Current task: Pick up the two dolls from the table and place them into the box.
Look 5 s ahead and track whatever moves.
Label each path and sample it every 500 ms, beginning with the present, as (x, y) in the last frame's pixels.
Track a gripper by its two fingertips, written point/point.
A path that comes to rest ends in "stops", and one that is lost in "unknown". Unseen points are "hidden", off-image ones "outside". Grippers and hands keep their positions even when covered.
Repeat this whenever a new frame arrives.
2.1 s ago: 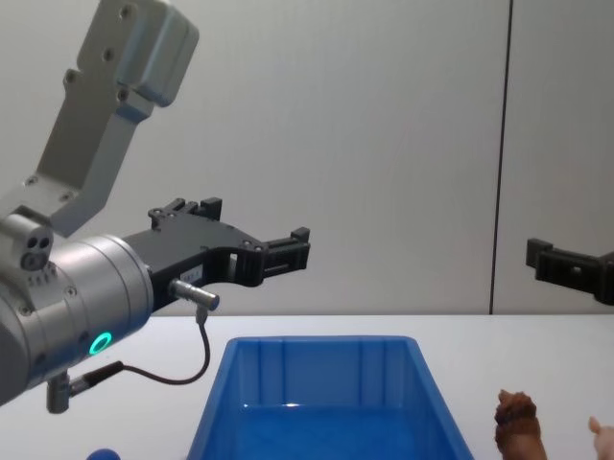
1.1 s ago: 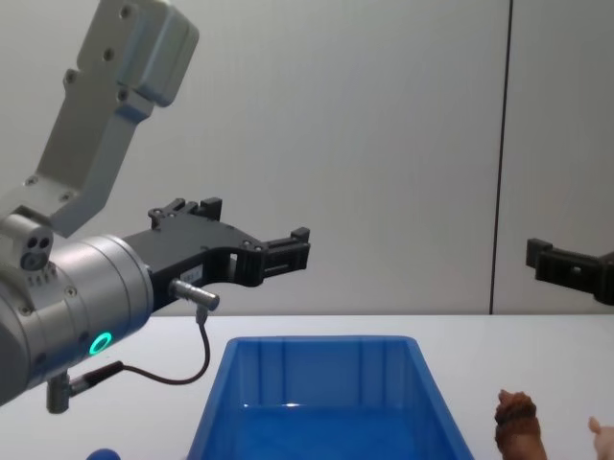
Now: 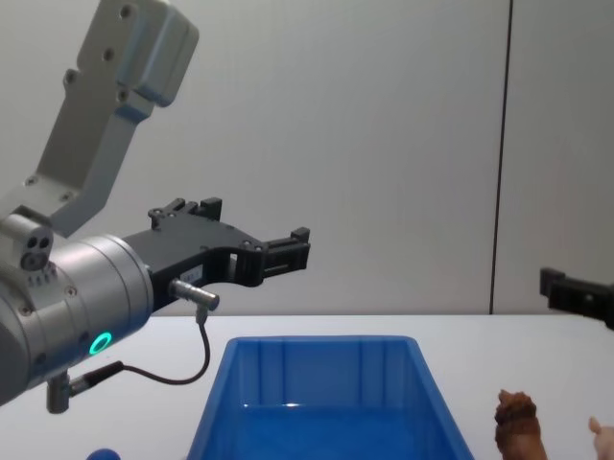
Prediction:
pink toy pig: (607, 446) (607, 446) (607, 446) (607, 446) (602, 411) (597, 376) (551, 330) (478, 277) (328, 429) (296, 453) (296, 453)
right gripper: (551, 282)/(612, 264) (566, 346)/(612, 324) (581, 411)/(612, 384) (586, 458)/(612, 432) (584, 428)/(612, 407) (582, 396)/(612, 383) (535, 351)/(569, 340) (458, 296)/(493, 286) (350, 338)/(406, 316) (347, 354)/(426, 323) (414, 349)/(500, 321)

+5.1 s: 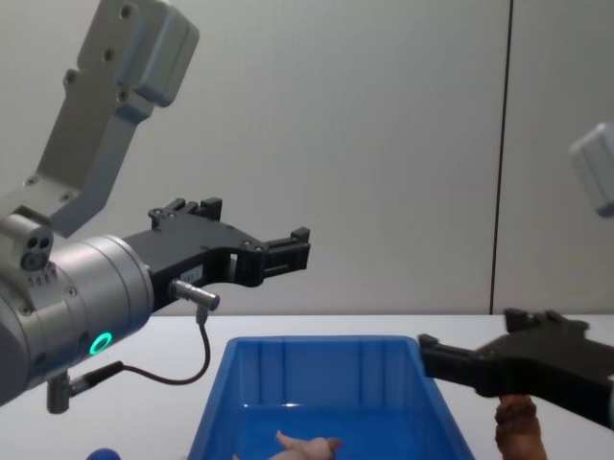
pink toy pig: (296, 453) (296, 453) (296, 453) (296, 453) (296, 453) (296, 453) (296, 453) (290, 452) (270, 445) stops
brown toy lion: (520, 435) (520, 435) (520, 435) (520, 435) (524, 436) (517, 408) (463, 354) (401, 335) (354, 443) stops
left gripper: (213, 208)/(301, 243) (213, 208)/(301, 243) (213, 208)/(301, 243) (213, 208)/(301, 243) (213, 208)/(301, 243) (213, 208)/(301, 243) (213, 208)/(301, 243) (213, 208)/(301, 243) (213, 208)/(301, 243) (211, 209)/(299, 245) (198, 217)/(287, 250)
right gripper: (428, 348)/(515, 320) (464, 395)/(557, 368) (479, 435)/(577, 408) (490, 455)/(585, 437) (509, 458)/(565, 458) (509, 437)/(546, 429) (456, 386)/(492, 375) (396, 339)/(439, 328) (372, 332)/(446, 317) (422, 314)/(510, 300) (463, 311)/(556, 300)

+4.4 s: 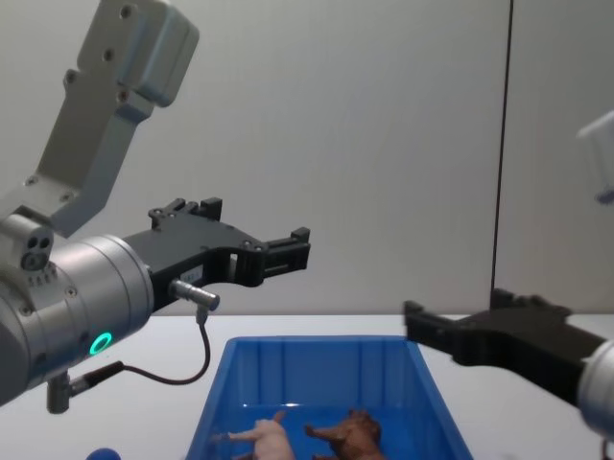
blue egg-shaped toy: (103, 458) (103, 458) (103, 458) (103, 458) (103, 458) (103, 458) (103, 458) (103, 458) (101, 458) (102, 456) (123, 420)
left gripper: (213, 208)/(301, 243) (201, 216)/(290, 249) (188, 223)/(278, 255) (124, 274)/(219, 299) (60, 341)/(160, 365) (59, 373)/(155, 397) (57, 405)/(150, 428) (56, 437)/(145, 458) (74, 456)/(125, 458) (81, 458)/(128, 458) (104, 405)/(145, 412)
right gripper: (413, 314)/(501, 300) (455, 312)/(547, 300) (496, 310)/(593, 300) (501, 309)/(599, 300) stops

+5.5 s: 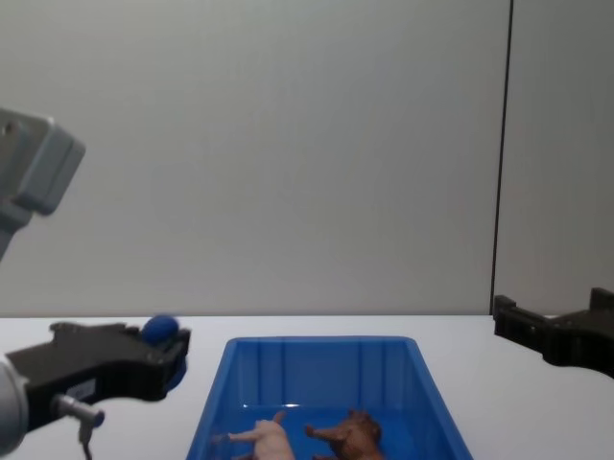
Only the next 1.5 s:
blue egg-shaped toy: (162, 354) (232, 335) (298, 427) hidden
left gripper: (142, 340)/(182, 345) (213, 289)/(253, 295) (294, 253)/(342, 272) (318, 240)/(391, 269)

